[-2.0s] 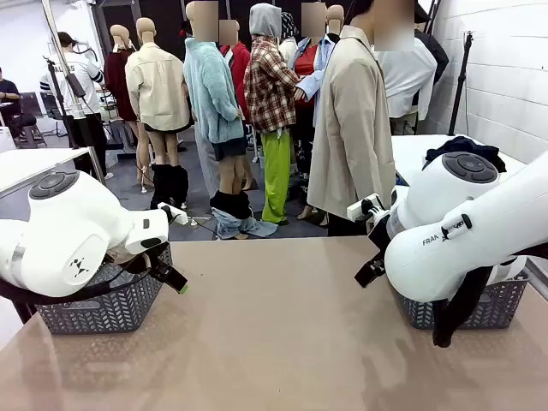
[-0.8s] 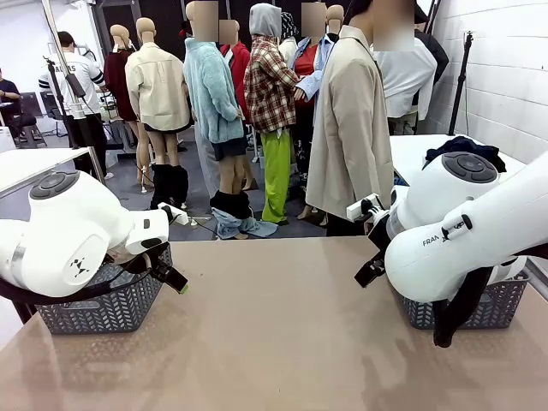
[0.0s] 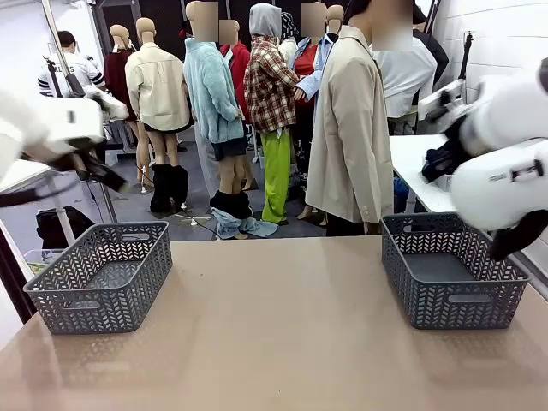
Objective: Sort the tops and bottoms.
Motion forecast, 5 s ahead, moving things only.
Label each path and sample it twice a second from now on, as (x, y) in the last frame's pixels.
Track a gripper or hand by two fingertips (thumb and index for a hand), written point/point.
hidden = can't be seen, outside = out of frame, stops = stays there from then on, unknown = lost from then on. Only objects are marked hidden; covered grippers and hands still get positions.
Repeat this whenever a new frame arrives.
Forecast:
translucent white plastic basket: (465, 178) (465, 178) (465, 178) (406, 178) (334, 184) (286, 209) (278, 237) (275, 248) (274, 252) (273, 255) (268, 229)
navy garment: (463, 155) (463, 155) (463, 155) (408, 154) (334, 159) (284, 180) (277, 205) (272, 241) (267, 288) (261, 334) (260, 343)
bright blue garment: hidden hidden hidden (414, 176) (351, 183) (300, 207) (294, 236) (291, 254) (290, 264) (288, 274) (283, 266)
second bright blue garment: hidden hidden hidden hidden hidden hidden hidden hidden hidden (275, 259) (276, 247)
hand on the left: (380, 236)/(375, 245) (438, 186)/(444, 193) (473, 172)/(477, 178) (384, 166)/(386, 175) (295, 166)/(294, 178) (242, 186)/(238, 198) (232, 206)/(226, 217) (224, 222)/(220, 231) (217, 237)/(216, 245) (211, 253)/(212, 259) (200, 230)/(204, 236)
hand on the right: outside (401, 148)/(404, 154) (431, 148)/(438, 155) outside outside (333, 181)/(339, 200) (332, 205)/(336, 225) (332, 222)/(335, 239) (334, 239)/(335, 251) (337, 256)/(336, 264) (337, 231)/(335, 240)

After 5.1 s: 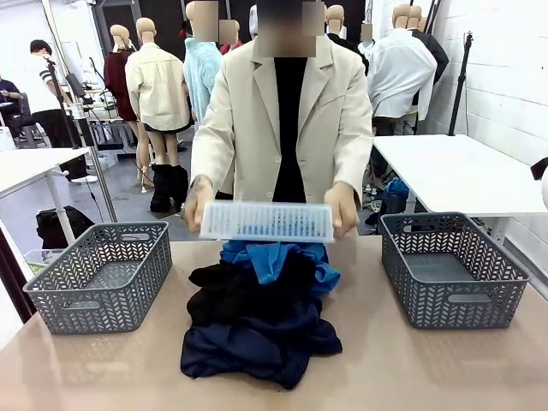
translucent white plastic basket: (267, 222) (271, 155) (259, 183) (256, 186) (266, 186) (335, 177) (428, 171) (455, 176) stops
second bright blue garment: (277, 244) (283, 241) (284, 256) stops
hand on the left: (198, 223)/(202, 229) (204, 121)/(219, 147) (220, 171)/(213, 176) (217, 173)/(210, 178) (226, 173)/(219, 179) (302, 170)/(297, 180) (448, 169)/(447, 178) (443, 187)/(441, 197) (326, 215)/(322, 225) (228, 235)/(223, 243) (233, 234)/(230, 242)
hand on the right: (337, 224)/(335, 234) (340, 122)/(324, 152) (304, 170)/(307, 181) (303, 171)/(304, 184) (309, 170)/(311, 182) (354, 156)/(365, 162) (421, 151)/(429, 154) (430, 157)/(437, 158) (389, 187)/(395, 189) (344, 230)/(351, 239) (335, 231)/(341, 240)

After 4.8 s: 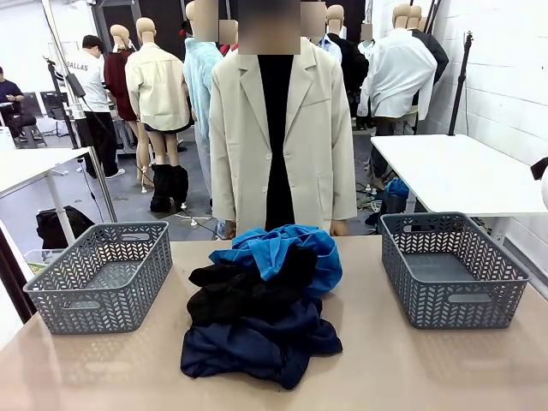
left gripper: outside (11, 186)/(0, 182) (113, 201)/(95, 195) (214, 216)/(190, 208) (224, 221)/(201, 213) (234, 227)/(211, 218) (247, 234)/(229, 226) (262, 242)/(251, 237) (263, 242)/(259, 239) (259, 239)/(255, 237) (259, 224)/(254, 222)

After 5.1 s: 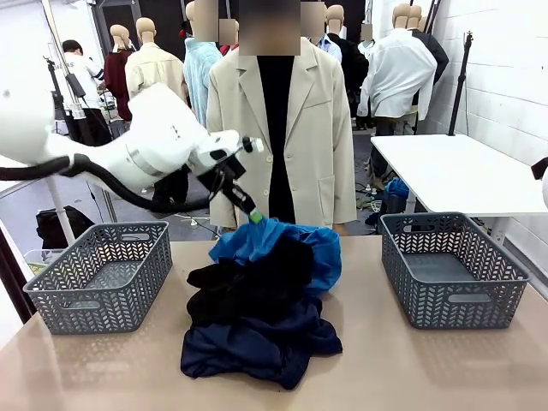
black garment: (251, 283) (245, 293) stops
bright blue garment: (279, 252) (268, 207) (278, 139) (300, 99) (294, 114) (281, 117) (263, 112) (245, 107) (228, 103) (210, 98) (247, 97)
left gripper: (259, 221)/(254, 219) (256, 113)/(251, 112) (257, 33)/(252, 33) outside outside outside outside outside outside outside outside
hand on the left: (232, 235)/(229, 242) (232, 235)/(229, 242) outside (218, 228)/(212, 236) (180, 210)/(169, 218) (162, 198)/(149, 206) (157, 191)/(145, 199) (153, 183)/(140, 192) (148, 176)/(136, 185) (144, 169)/(132, 178) (144, 166)/(132, 174)

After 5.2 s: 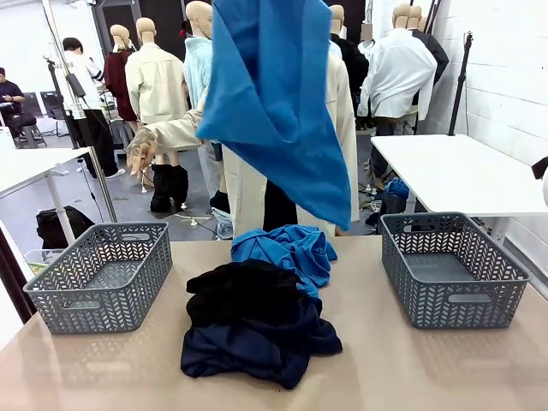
bright blue garment: (277, 98) (245, 103) (180, 110) (75, 129) (71, 136) (85, 130) (62, 167) (67, 219) (77, 242) (79, 248) (86, 263)
left gripper: outside outside outside outside outside outside (3, 57)/(0, 58) (44, 122)/(39, 123) (74, 173)/(68, 174) (80, 185)/(74, 187) (89, 224)/(83, 226)

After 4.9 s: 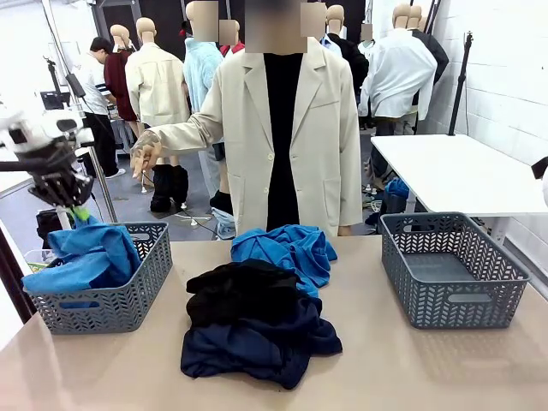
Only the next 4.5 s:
bright blue garment: (84, 262) (94, 269) stops
left gripper: (86, 218)/(81, 219) (100, 250)/(92, 253) (94, 223)/(70, 224) (88, 197)/(51, 199) (85, 192)/(44, 194) (70, 182)/(34, 184) (30, 154)/(6, 156) outside outside outside
right gripper: outside outside outside outside outside outside (442, 147)/(467, 144) (359, 151)/(377, 147) (302, 195)/(308, 189) (298, 251)/(293, 249)
hand on the left: (149, 168)/(134, 178) (148, 169)/(134, 178) (149, 169)/(134, 178) (151, 169)/(136, 180) (177, 195)/(164, 206) (216, 233)/(210, 242) (229, 234)/(225, 242) (235, 234)/(230, 242) stops

